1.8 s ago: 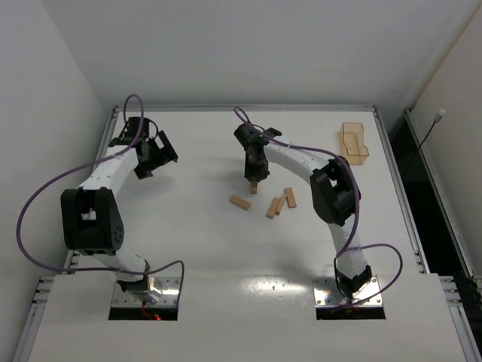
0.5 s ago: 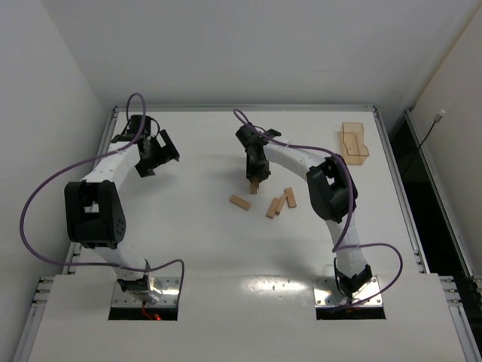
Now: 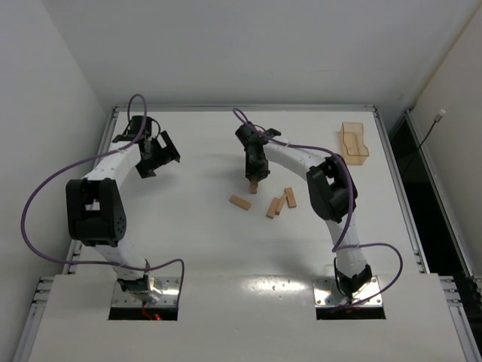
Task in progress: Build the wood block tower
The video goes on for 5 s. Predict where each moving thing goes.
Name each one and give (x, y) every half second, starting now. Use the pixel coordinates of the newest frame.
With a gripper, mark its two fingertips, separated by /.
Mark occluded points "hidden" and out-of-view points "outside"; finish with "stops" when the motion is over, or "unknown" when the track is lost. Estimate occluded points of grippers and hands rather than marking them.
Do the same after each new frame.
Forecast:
robot's left gripper: (158, 173)/(179, 161) (159, 173)/(179, 160) (158, 173)/(179, 160) (158, 173)/(179, 160) (167, 172)/(191, 166) (236, 171)/(241, 188) (232, 203)/(230, 209) (236, 194)/(233, 204) (244, 194)/(240, 206) (244, 200)/(239, 211) (245, 203)/(239, 213)
robot's right gripper: (253, 179)/(256, 179) (252, 179)/(256, 180) (250, 180)/(257, 180) (243, 180)/(262, 180) (257, 171)/(278, 161) (299, 169)/(323, 154) (327, 170)/(354, 159) (329, 172)/(355, 163) (328, 173)/(354, 164) stops

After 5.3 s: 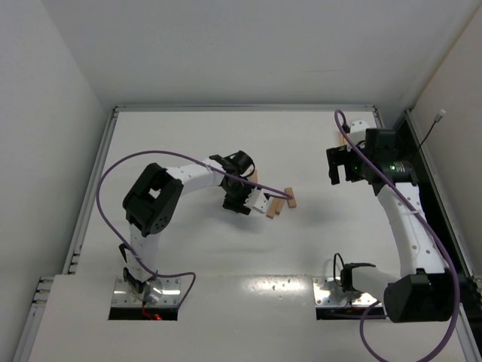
wooden block: hidden hidden hidden (236, 170) (249, 175) (254, 176) stops
robot's left gripper: (247, 202)/(241, 212) (245, 207)/(244, 209) (227, 202)/(228, 206) (242, 163)/(246, 164) (255, 169)/(259, 169) (253, 176)/(257, 176) (255, 176)/(259, 176) (256, 174)/(260, 174) (256, 175)/(260, 175) (255, 174)/(259, 174) (251, 173)/(261, 173)
robot's right gripper: (330, 174)/(355, 167) (329, 172)/(355, 165) (326, 170)/(352, 165) (325, 168)/(349, 175) (326, 164)/(350, 172) (323, 169)/(347, 177) (322, 171)/(345, 179) (319, 172)/(342, 180) (317, 171)/(339, 179) stops

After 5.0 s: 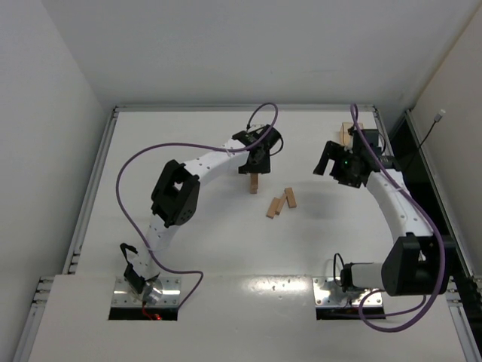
robot's left gripper: (249, 173)/(261, 173) (246, 171)/(269, 171) (226, 141)/(248, 138) (223, 162)/(237, 161) (229, 178)/(237, 177) (232, 178)/(242, 176) (237, 175)/(248, 174) stops
robot's right gripper: (315, 172)/(336, 180) (314, 174)/(337, 181) (310, 177)/(326, 178) (284, 173)/(293, 174) (275, 173)/(281, 174) (267, 172)/(274, 172) (265, 172)/(272, 173) (262, 173)/(270, 173) (260, 173)/(268, 174) stops

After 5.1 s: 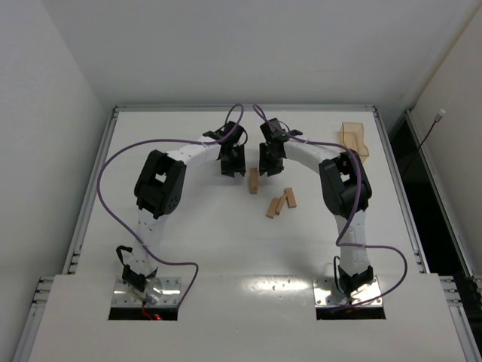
wooden block: (291, 198) (291, 198) (291, 198) (291, 198) (291, 198) (289, 193) (283, 166) (260, 171) (254, 173) stops
robot's left gripper: (238, 176)/(244, 175) (232, 179)/(232, 179) (206, 177)/(229, 174) (198, 175)/(222, 171) (192, 173)/(215, 168) (191, 173)/(214, 167) (180, 187)/(202, 179) stops
robot's right gripper: (261, 174)/(265, 174) (277, 178)/(277, 178) (289, 190)/(301, 188) (291, 204)/(302, 202) (283, 196)/(294, 194) (288, 198)/(292, 198) (281, 164)/(285, 165) (256, 171)/(260, 171) (252, 172)/(256, 172) stops

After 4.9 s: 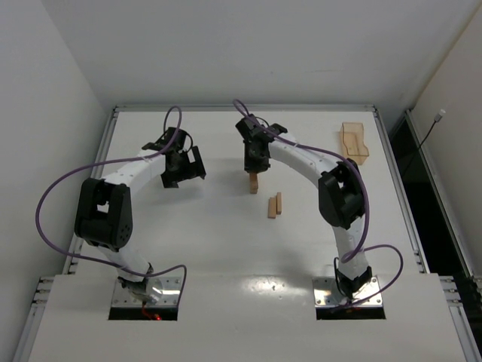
wooden block: (279, 203) (279, 203) (279, 203) (279, 203) (279, 203) (279, 203) (279, 203) (279, 203) (279, 203) (279, 203) (284, 189)
robot's right gripper: (251, 171)/(255, 171) (252, 170)/(256, 170) (254, 173)/(258, 173) (253, 172)/(257, 172) (253, 172)/(256, 172) (250, 172)/(258, 172) (246, 175)/(264, 174) (264, 176)/(280, 170) (281, 200)/(288, 199) (275, 197)/(279, 197) (284, 191)/(286, 192)

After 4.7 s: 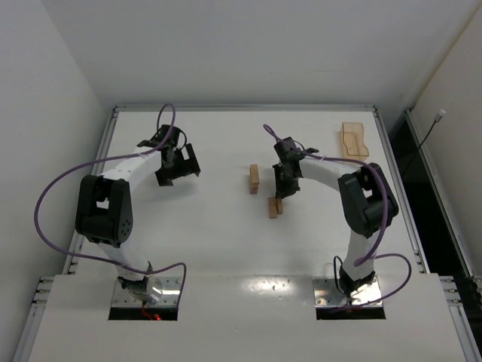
wooden block: (279, 203) (285, 182) (283, 172) (286, 171) (286, 171) (285, 171) (285, 171) (280, 170) (268, 170) (259, 171) (256, 170)
robot's left gripper: (175, 183)/(198, 175) (186, 182)/(207, 176) (185, 179)/(205, 173) (182, 179)/(203, 172) (170, 184)/(194, 177) (168, 185)/(192, 179) (168, 185)/(191, 179) (167, 188)/(190, 182) (162, 193)/(185, 185) (159, 199)/(183, 190) (161, 198)/(184, 188)
robot's right gripper: (278, 197)/(279, 197) (282, 163)/(283, 163) (282, 164)/(284, 165) (297, 162)/(304, 163) (290, 164)/(297, 163) (283, 170)/(294, 169) (282, 172)/(290, 171) (280, 175)/(284, 175) (264, 164)/(268, 164) (256, 172)/(260, 172) (252, 171)/(256, 170)

